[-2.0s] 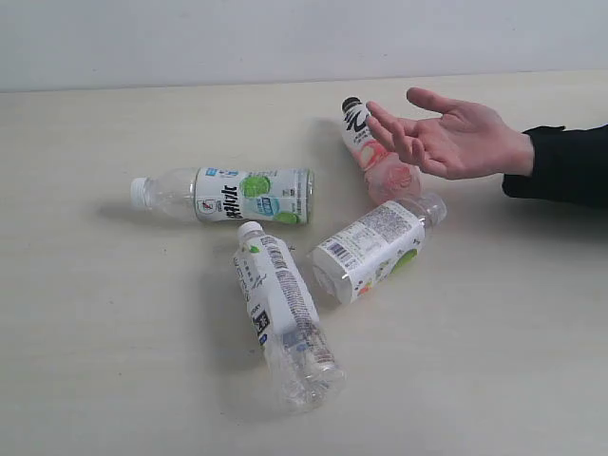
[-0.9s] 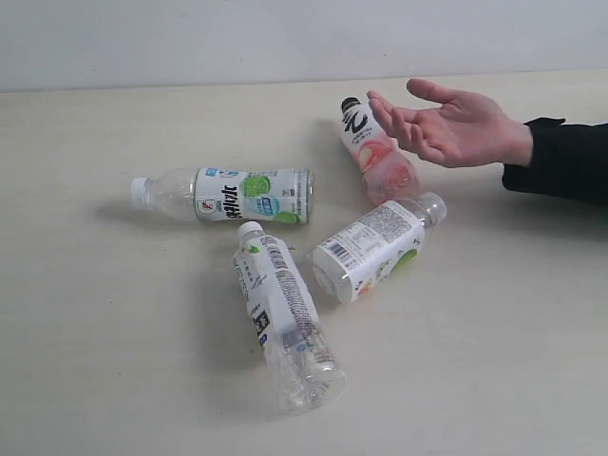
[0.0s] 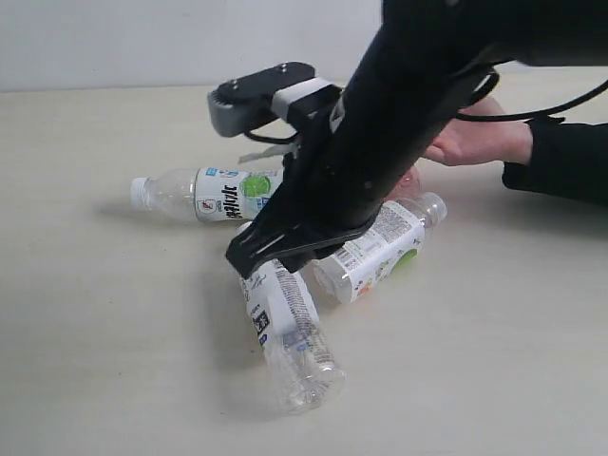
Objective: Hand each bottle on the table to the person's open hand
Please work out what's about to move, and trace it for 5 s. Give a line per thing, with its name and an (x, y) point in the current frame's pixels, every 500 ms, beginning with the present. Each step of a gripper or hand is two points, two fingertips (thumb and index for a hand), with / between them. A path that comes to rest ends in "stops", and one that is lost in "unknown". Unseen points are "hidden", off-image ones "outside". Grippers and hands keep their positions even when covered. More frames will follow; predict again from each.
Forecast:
slim clear bottle with white label: (286, 316) (286, 316) (286, 316) (287, 312) (283, 298) (325, 250) (399, 184) (445, 142) (445, 137) (443, 130) (448, 98)
pink bottle with black cap: (379, 154) (379, 154) (379, 154) (379, 154) (379, 154) (372, 153) (360, 153) (362, 153) stops
person's hand: (409, 85)/(370, 91) (409, 87)/(370, 94) (409, 87)/(370, 94) (409, 89)/(370, 95) (409, 90)/(370, 98) (411, 94)/(369, 104) (414, 99)/(369, 113) (416, 101)/(371, 113) (420, 94)/(374, 105) (427, 84)/(378, 94) (448, 47)/(395, 66)
robot's right gripper: (287, 262)/(287, 262) (266, 270)/(284, 258) (247, 309)/(300, 273) (240, 312)/(294, 275) (252, 332)/(303, 295) (286, 186)/(349, 144) (436, 79)/(499, 68) (407, 149)/(458, 139) (409, 148)/(461, 137) (403, 134)/(477, 119) (455, 18)/(547, 1)

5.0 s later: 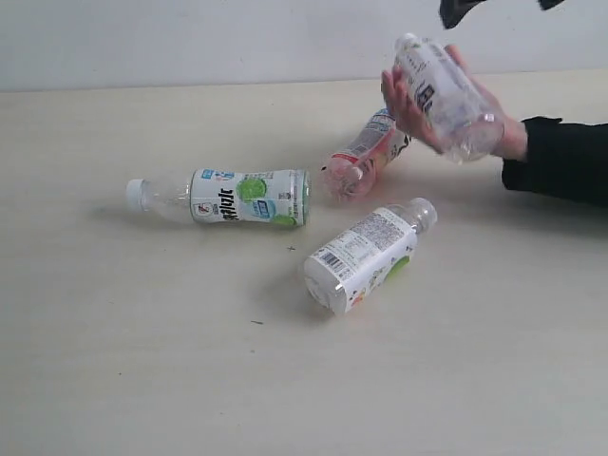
person's hand: (448, 47)/(395, 66) outside outside outside outside outside outside (424, 87)/(364, 113) (426, 84)/(368, 105) stops
robot's right gripper: (455, 18)/(547, 1) outside outside outside outside outside outside outside (544, 267)/(548, 264) (450, 263)/(450, 194) (425, 261)/(391, 185)

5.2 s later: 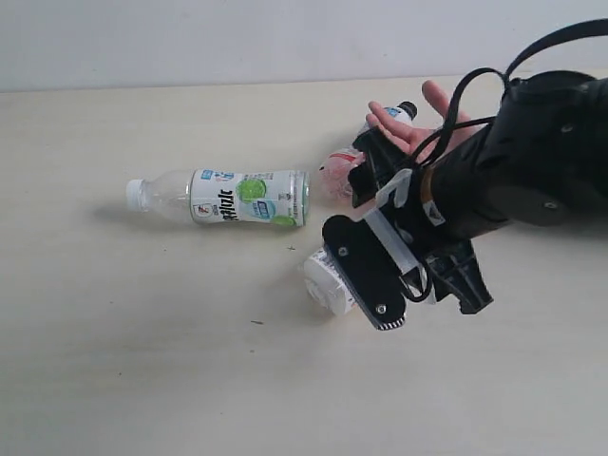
square bottle with white label: (368, 256) (368, 256) (368, 256) (366, 257) (359, 261) hidden hidden (564, 87) (497, 157) (469, 176) (466, 176)
person's hand: (427, 83)/(371, 104) (426, 83)/(371, 102) (426, 83)/(372, 101) (426, 83)/(373, 101) (425, 84)/(374, 104) (425, 84)/(367, 107) (426, 84)/(368, 107) (427, 85)/(370, 107) (428, 99)/(380, 110) (424, 112)/(386, 119) (424, 113)/(385, 121)
robot's right gripper: (408, 272)/(364, 202) (383, 282)/(334, 219) (377, 287)/(327, 226) (373, 293)/(331, 242) (358, 304)/(315, 255) (393, 268)/(370, 200) (443, 122)/(486, 49) (518, 59)/(593, 23) (447, 138)/(508, 119) (423, 154)/(479, 137) (423, 151)/(477, 134)

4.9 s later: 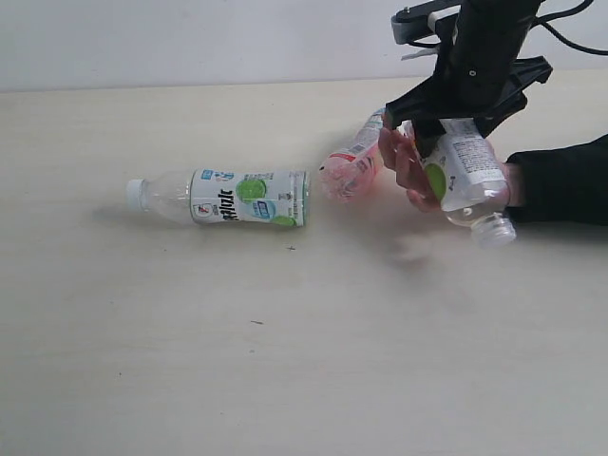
square bottle with white label: (466, 175) (463, 181) (477, 195) (489, 173) (491, 162) hidden hidden hidden hidden hidden hidden
person's hand: (423, 114)/(385, 121) (427, 111)/(385, 122) (426, 123)/(367, 162) (431, 128)/(380, 153) (440, 116)/(395, 139) outside outside outside outside outside outside
robot's right gripper: (423, 152)/(478, 135) (411, 145)/(477, 126) (409, 144)/(482, 122) (408, 119)/(482, 96) outside outside outside stops

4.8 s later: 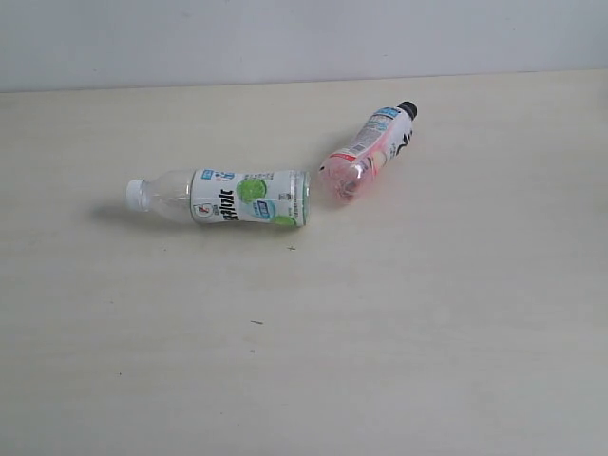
person's hand: outside outside (546, 0)/(506, 0) (464, 36)/(409, 52) (411, 85)/(359, 111) (409, 97)/(365, 116) (412, 102)/(364, 129) (414, 108)/(363, 143) (417, 113)/(362, 156) stops
robot's right gripper: outside outside outside outside outside (488, 122)/(488, 121) (317, 87)/(338, 41) (281, 172)/(290, 120) (248, 212)/(251, 158) (248, 227)/(252, 175) (247, 229)/(254, 178)

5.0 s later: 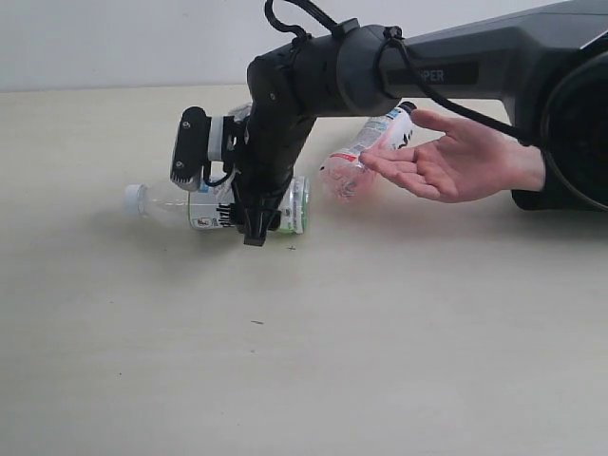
bottle with lime label: (221, 203) (221, 203) (221, 205) (218, 166) (331, 75) (463, 59) (493, 99) (475, 139) (460, 153) (457, 156) (454, 136)
person's hand: (412, 114)/(361, 155) (411, 111)/(363, 150) (410, 110)/(364, 147) (410, 110)/(364, 145) (416, 107)/(365, 132) (422, 97)/(367, 120) (429, 97)/(370, 124) (425, 105)/(370, 130) (423, 109)/(374, 132) (427, 103)/(383, 125) (441, 60)/(391, 107)
robot's right gripper: (248, 230)/(254, 179) (248, 231)/(257, 180) (251, 230)/(259, 187) (246, 201)/(261, 158) (279, 70)/(322, 28) (458, 46)/(518, 13) (463, 121)/(519, 90) (460, 159)/(515, 141) (433, 175)/(485, 159) (423, 171)/(489, 154) (440, 100)/(513, 82)

